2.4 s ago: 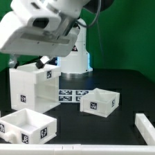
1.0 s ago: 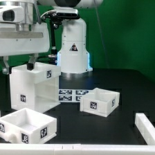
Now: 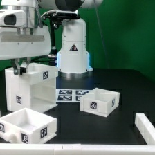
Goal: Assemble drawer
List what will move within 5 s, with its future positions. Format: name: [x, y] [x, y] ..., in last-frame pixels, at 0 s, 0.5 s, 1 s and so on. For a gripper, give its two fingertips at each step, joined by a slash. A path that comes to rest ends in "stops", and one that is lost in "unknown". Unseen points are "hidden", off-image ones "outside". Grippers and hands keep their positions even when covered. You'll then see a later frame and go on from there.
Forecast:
white drawer housing: [31, 88] [33, 87] [48, 78] [61, 82] [73, 90] [85, 97] [101, 105] [117, 112] [130, 116] [132, 116] [132, 116]
gripper: [19, 74]/[22, 74] [20, 72]/[21, 72] [29, 58]/[30, 57] [35, 49]/[36, 49] [39, 51]/[40, 51] [74, 58]/[74, 59] [87, 68]/[87, 68] [104, 79]/[104, 79] [119, 84]/[119, 85] [120, 84]/[120, 85] [118, 78]/[122, 85]

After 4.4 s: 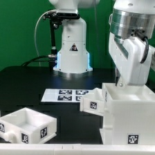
gripper: [120, 84]/[120, 85] [118, 81]/[122, 88] [95, 57]/[108, 64] [59, 75]/[82, 80] [54, 77]/[81, 81] [33, 86]/[61, 85] [25, 90]/[51, 87] [17, 103]/[40, 95] [14, 106]/[28, 95] [20, 104]/[26, 92] [20, 109]/[15, 95]

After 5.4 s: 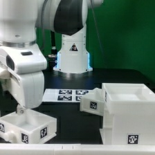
white drawer with round knob: [27, 127] [27, 127] [27, 127] [27, 127] [27, 127] [27, 129] [33, 130] [37, 128] [36, 125] [32, 126] [32, 127]
gripper: [19, 111]/[8, 98] [12, 110]/outside [17, 114]/[1, 102] [14, 115]/outside [23, 128]/[8, 114] [15, 123]/[11, 119] [20, 119]/[20, 117] [37, 115]/[36, 113] [33, 111]/[33, 109] [34, 111]/[34, 109] [35, 111]/[35, 109]

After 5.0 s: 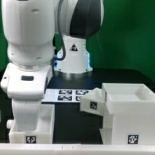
white drawer with round knob: [32, 127] [32, 126] [31, 124] [28, 127] [25, 127] [25, 127] [39, 131] [41, 132] [33, 131] [23, 129] [21, 129]
gripper: [35, 111]/[35, 109] [35, 110]/[35, 108] [34, 105]/[35, 103] [31, 109]/[32, 107] [29, 111]/[29, 109] [28, 114]/[28, 113] [44, 119]/[45, 118] [43, 121]/[45, 116] [24, 123]/[29, 112] [5, 120]/[12, 109] [16, 123]/[21, 110]

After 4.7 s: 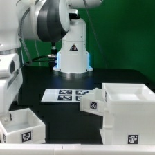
white drawer with round knob: [21, 129] [21, 129] [20, 129] [15, 129] [29, 130] [37, 131] [37, 131] [37, 131] [38, 130] [46, 129] [65, 126]
gripper: [8, 120]/[13, 108] [17, 124]/[22, 110] [19, 120]/[21, 114] [23, 117]/[23, 116] [44, 119]/[44, 118] [42, 121]/[43, 116] [31, 125]/[33, 112] [31, 125]/[33, 111] [32, 120]/[32, 116] [38, 117]/[39, 116] [56, 114]/[56, 113]

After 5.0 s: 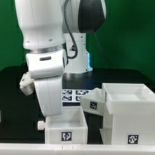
white drawer with round knob: [65, 126] [73, 127] [83, 128] [90, 129] [90, 131] [90, 132] [91, 132] [92, 132] [94, 132] [99, 132] [100, 132]
gripper: [56, 114]/[56, 113] [62, 115]/[62, 114] [73, 116]/[73, 115] [79, 116]/[79, 115] [79, 118]/[79, 117] [81, 119]/[81, 118] [81, 121]/[81, 120] [80, 121]/[80, 121] [85, 121]/[85, 120] [90, 121]/[90, 120] [86, 117]/[86, 112]

